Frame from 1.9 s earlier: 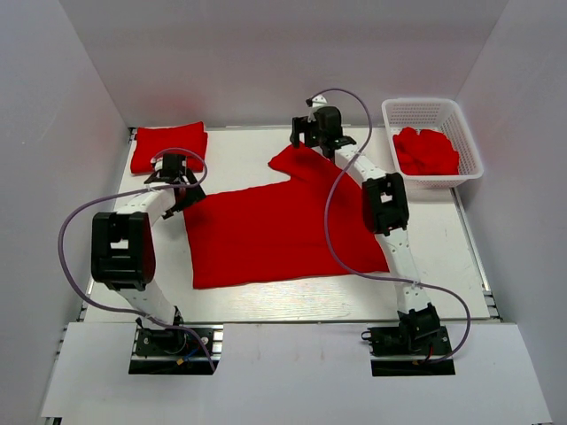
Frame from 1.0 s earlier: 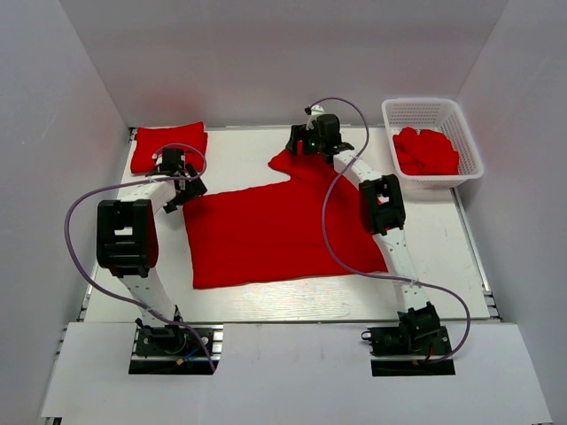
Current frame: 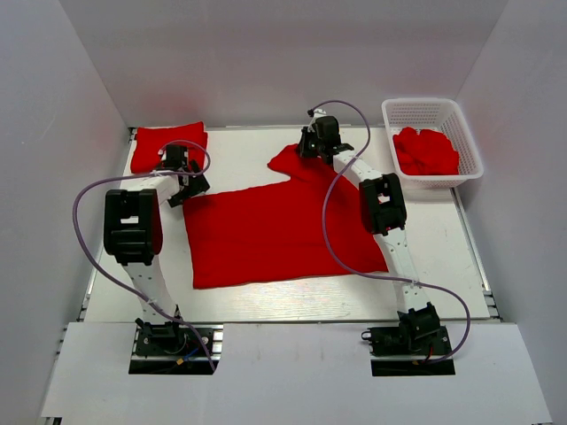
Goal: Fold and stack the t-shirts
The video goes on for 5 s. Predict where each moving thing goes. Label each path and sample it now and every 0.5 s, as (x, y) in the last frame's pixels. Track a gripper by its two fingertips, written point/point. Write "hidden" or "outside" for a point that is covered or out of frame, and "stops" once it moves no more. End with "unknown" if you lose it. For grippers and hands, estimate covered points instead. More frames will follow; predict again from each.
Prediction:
red t-shirt: (289, 225) (289, 225) (292, 221) (294, 223) (294, 229) (295, 234) (296, 238) stops
robot's left gripper: (182, 202)/(204, 191) (194, 198)/(194, 198) (196, 197)/(196, 197) (196, 197)/(196, 197) (197, 212)/(197, 212) (190, 214)/(190, 214) (186, 219)/(186, 219) (185, 224)/(186, 223) (160, 229)/(184, 212) (188, 215)/(212, 203) (192, 215)/(215, 204)
robot's right gripper: (297, 150)/(297, 150) (299, 149)/(299, 149) (304, 124)/(304, 124) (317, 144)/(317, 144) (336, 166)/(336, 166) (350, 183)/(350, 183) (359, 197)/(359, 197) (363, 224)/(364, 224) (349, 240)/(375, 240) (339, 223)/(364, 220) (351, 233)/(354, 233)

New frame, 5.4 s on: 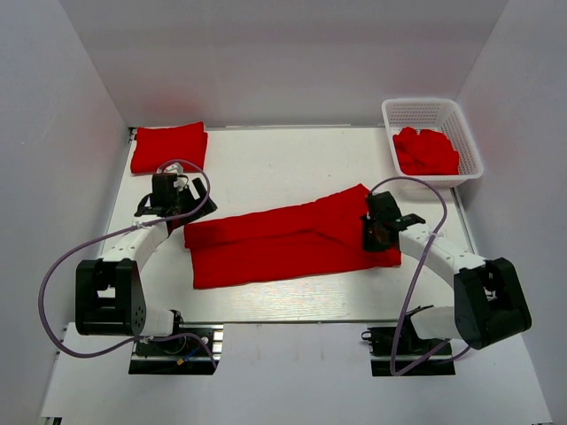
red t-shirt: (296, 240) (296, 240) (296, 240) (291, 239) (280, 233) (281, 237) (281, 237) (282, 229) (293, 207) stops
robot's left gripper: (192, 217)/(215, 206) (190, 220)/(213, 210) (219, 225)/(240, 218) (224, 245)/(246, 238) (252, 280)/(270, 274) (259, 250)/(284, 251) (210, 232)/(237, 223) (198, 224)/(224, 214) (206, 225)/(231, 216) (245, 249)/(269, 247) (264, 274)/(291, 278)
robot's right gripper: (364, 248)/(365, 248) (366, 251)/(394, 255) (345, 223)/(371, 227) (334, 219)/(359, 223) (285, 167)/(303, 170) (283, 167)/(302, 167) (281, 192)/(303, 187) (280, 213)/(303, 209) (286, 181)/(309, 179) (313, 201)/(338, 197) (340, 253)/(367, 252)

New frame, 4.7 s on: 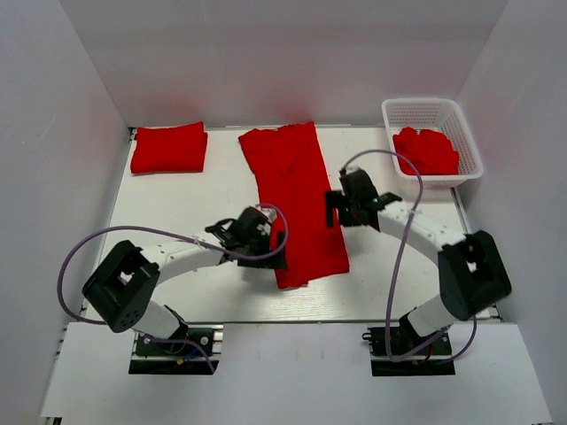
red t-shirt: (295, 204) (295, 204) (295, 204) (295, 204) (296, 205) (295, 205) (293, 199) (291, 186) (290, 180) (289, 176) (289, 175)
robot's left gripper: (260, 265)/(285, 267) (266, 274)/(292, 277) (264, 280)/(287, 282) (289, 280)/(289, 280) (289, 282)/(289, 282) (287, 284)/(287, 284) (287, 270)/(287, 270) (284, 226)/(284, 226) (269, 201)/(269, 201) (264, 193)/(264, 193) (265, 192)/(267, 192)
robot's right gripper: (327, 222)/(353, 220) (340, 252)/(366, 251) (337, 254)/(363, 254) (337, 256)/(363, 256) (339, 262)/(356, 261) (345, 265)/(345, 265) (341, 244)/(341, 244) (332, 216)/(332, 216) (326, 184)/(326, 184) (323, 172)/(323, 172) (319, 171)/(321, 171)

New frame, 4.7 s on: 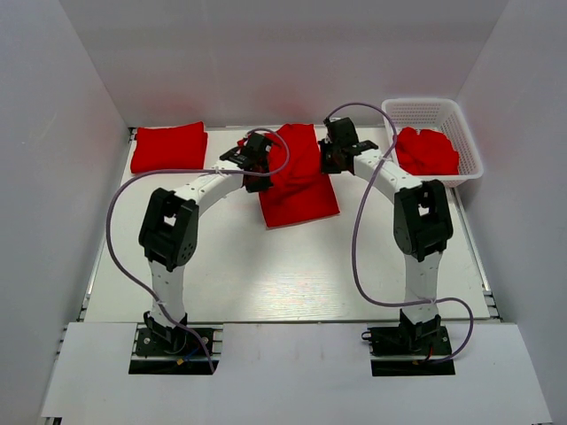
red t-shirt: (289, 175) (289, 175) (289, 175) (289, 175) (284, 169) (280, 165) stops
robot's left gripper: (265, 190)/(265, 190) (250, 183)/(275, 178) (234, 196)/(261, 191) (221, 216)/(249, 211) (216, 229)/(243, 223) (218, 229)/(245, 224) (222, 228)/(249, 224) (221, 227)/(248, 222) (237, 203)/(263, 199) (236, 210)/(261, 207) (249, 208)/(261, 206)
robot's right gripper: (322, 171)/(322, 171) (305, 163)/(328, 163) (306, 180)/(327, 178) (286, 202)/(305, 196) (277, 200)/(297, 193) (268, 186)/(286, 179) (261, 169)/(279, 162) (265, 139)/(286, 132) (305, 165)/(329, 162) (318, 195)/(342, 194) (323, 201)/(325, 201)

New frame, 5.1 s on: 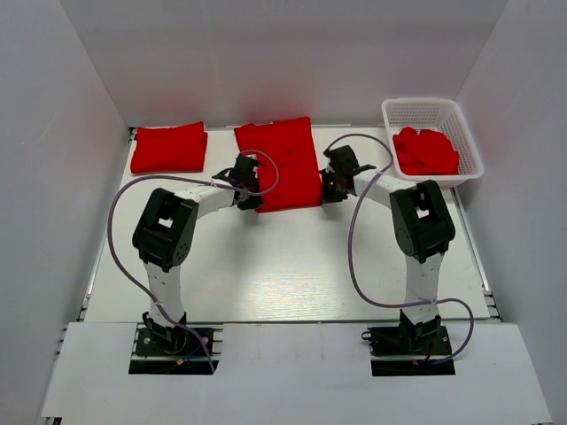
red t-shirt: (280, 165) (285, 184) (288, 203) (287, 190) (285, 186) (283, 182) (283, 177) (282, 175) (282, 175) (283, 175) (287, 174)
robot's left gripper: (259, 207)/(259, 207) (259, 237)/(259, 237) (267, 244)/(267, 244) (261, 200)/(261, 200) (249, 183)/(249, 183) (247, 173)/(247, 173) (250, 165)/(250, 165) (230, 163)/(253, 155) (229, 172)/(253, 166) (239, 186)/(255, 181) (258, 176)/(258, 176)
robot's right gripper: (321, 202)/(321, 202) (330, 225)/(330, 225) (334, 239)/(334, 239) (332, 193)/(332, 193) (324, 166)/(324, 166) (319, 155)/(319, 155) (318, 148)/(318, 148) (301, 141)/(323, 142) (311, 157)/(334, 157) (320, 171)/(343, 171) (331, 174)/(356, 174)

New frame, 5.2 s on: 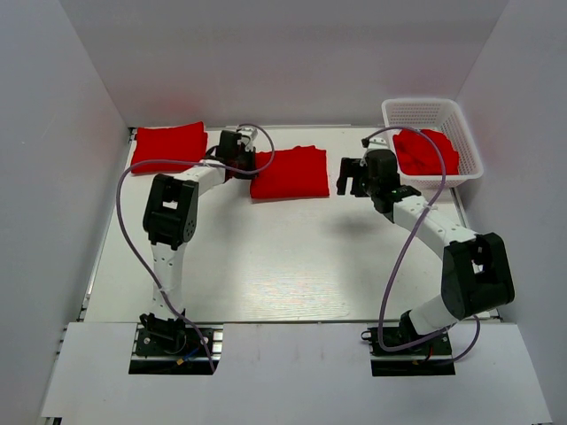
red t-shirt: (290, 174) (260, 155) (230, 137) (219, 131) (204, 130) (189, 132) (185, 139) (180, 141) stops
robot's left gripper: (257, 174)/(257, 174) (251, 139)/(251, 139) (221, 115)/(221, 115) (205, 106)/(205, 106) (182, 103)/(182, 103) (162, 109)/(162, 109) (146, 129)/(146, 129) (126, 135)/(151, 137) (117, 133)/(144, 131) (205, 151)/(232, 151) (226, 200)/(254, 200)
robot's right gripper: (339, 183)/(364, 183) (343, 183)/(369, 184) (345, 183)/(371, 184) (341, 180)/(367, 180) (337, 175)/(363, 175) (332, 173)/(357, 173) (329, 175)/(353, 175) (327, 176)/(351, 177) (326, 175)/(351, 175) (331, 189)/(356, 189) (340, 202)/(366, 203)

